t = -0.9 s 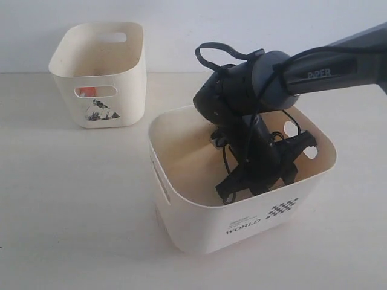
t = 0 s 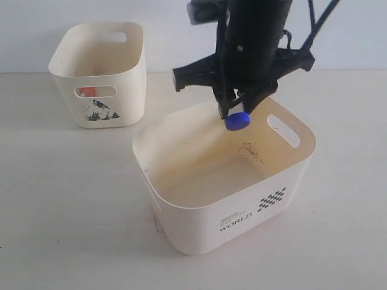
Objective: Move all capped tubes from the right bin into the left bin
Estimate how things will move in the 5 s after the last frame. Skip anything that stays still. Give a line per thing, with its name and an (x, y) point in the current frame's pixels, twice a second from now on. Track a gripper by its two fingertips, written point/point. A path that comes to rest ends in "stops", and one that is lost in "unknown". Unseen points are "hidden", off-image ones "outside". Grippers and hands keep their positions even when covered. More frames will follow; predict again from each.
blue-capped tube: (236, 117) (156, 67) (97, 31) hidden hidden hidden hidden hidden hidden hidden hidden
robot's right gripper: (222, 115)/(245, 111) (121, 64)/(142, 66) (78, 26)/(98, 29) (82, 53)/(90, 55) outside (233, 80)/(233, 80) (329, 24)/(329, 24) outside outside outside outside

